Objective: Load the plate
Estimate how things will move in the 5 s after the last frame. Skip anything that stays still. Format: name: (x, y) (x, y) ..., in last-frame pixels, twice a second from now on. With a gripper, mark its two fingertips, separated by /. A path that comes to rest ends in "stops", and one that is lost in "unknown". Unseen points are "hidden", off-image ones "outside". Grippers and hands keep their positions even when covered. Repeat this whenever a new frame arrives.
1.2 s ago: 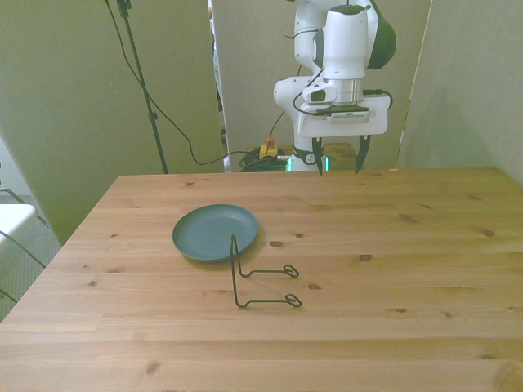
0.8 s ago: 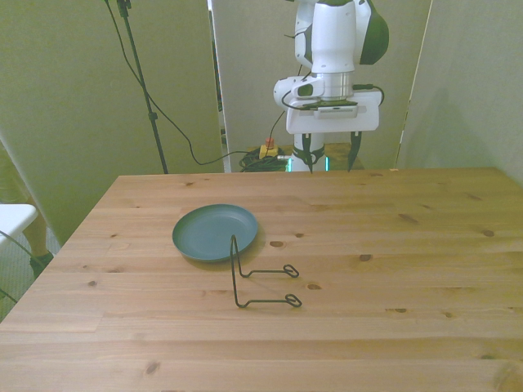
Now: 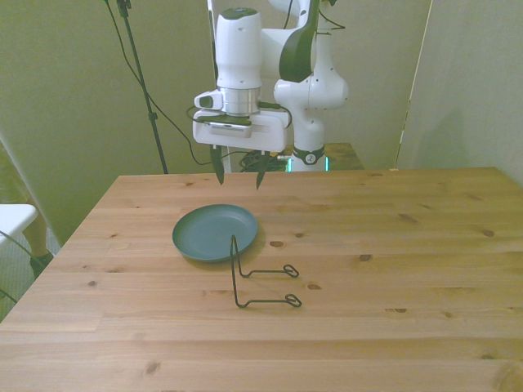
teal plate: (215, 233) (215, 233) (215, 233) (215, 233) (215, 233) (215, 234) (215, 235) (216, 237) (214, 228) (217, 187) (228, 159)
robot gripper: (221, 185)/(257, 189) (183, 191)/(218, 196) (155, 203)/(190, 206) (151, 222)/(185, 221) (161, 236)/(195, 231) (167, 241)/(195, 236) (170, 241)/(189, 237) (174, 240)/(183, 239) (174, 222)/(178, 221) (178, 169)/(182, 169) (189, 132)/(193, 132)

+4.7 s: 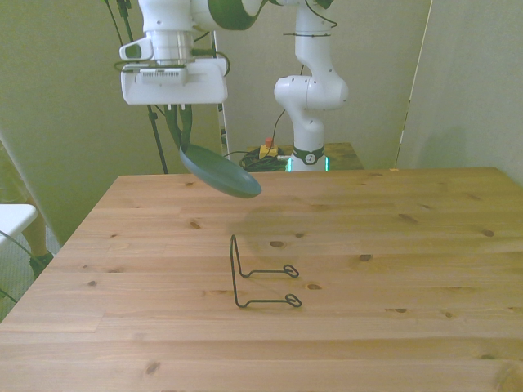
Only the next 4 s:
teal plate: (219, 171) (231, 154) (231, 176) (231, 198) (232, 218) (238, 230) (244, 243) (248, 248) (251, 254)
robot gripper: (181, 151)/(185, 151) (192, 123)/(197, 124) (195, 139)/(200, 140) (198, 154)/(203, 156) (202, 169)/(207, 171) (209, 182)/(214, 182) (215, 195)/(221, 194) (221, 201)/(226, 199) (213, 193)/(234, 202)

